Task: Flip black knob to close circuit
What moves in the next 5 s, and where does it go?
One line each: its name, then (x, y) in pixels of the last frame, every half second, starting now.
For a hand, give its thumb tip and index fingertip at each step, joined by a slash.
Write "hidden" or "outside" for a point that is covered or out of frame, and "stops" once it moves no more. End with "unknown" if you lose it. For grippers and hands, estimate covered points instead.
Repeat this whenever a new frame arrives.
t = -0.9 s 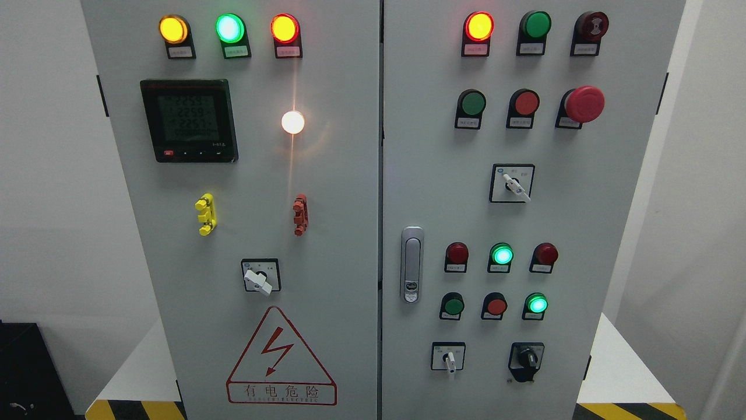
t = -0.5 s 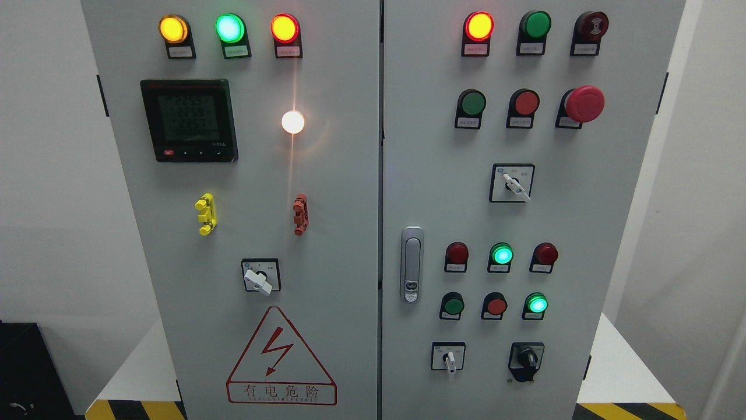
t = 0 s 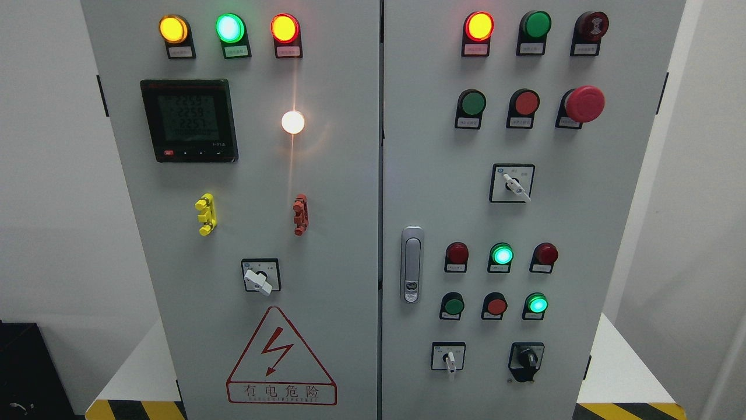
robot hand: outside outside outside outside outside outside (512, 414)/(558, 408) (511, 383)/(557, 383) (513, 376)/(559, 375) (515, 372)/(563, 371) (519, 372)/(568, 372)

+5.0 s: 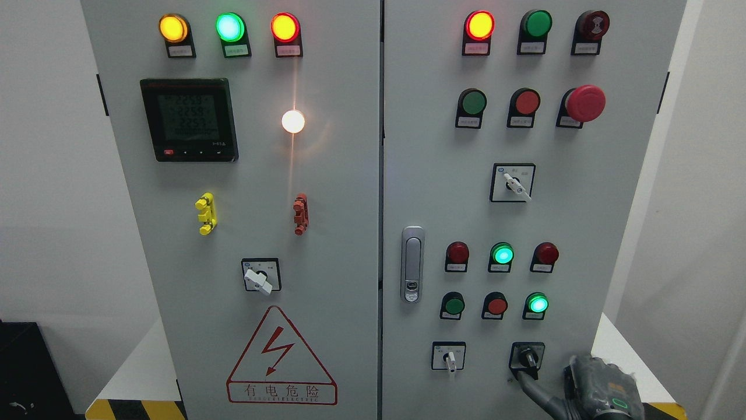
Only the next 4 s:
robot hand: (519, 372)/(568, 372) (534, 378)/(579, 372) (526, 378)/(572, 374) (518, 378)/(565, 376) (511, 378)/(557, 378) (514, 390)/(557, 392) (523, 404)/(559, 408) (533, 415)/(564, 419) outside

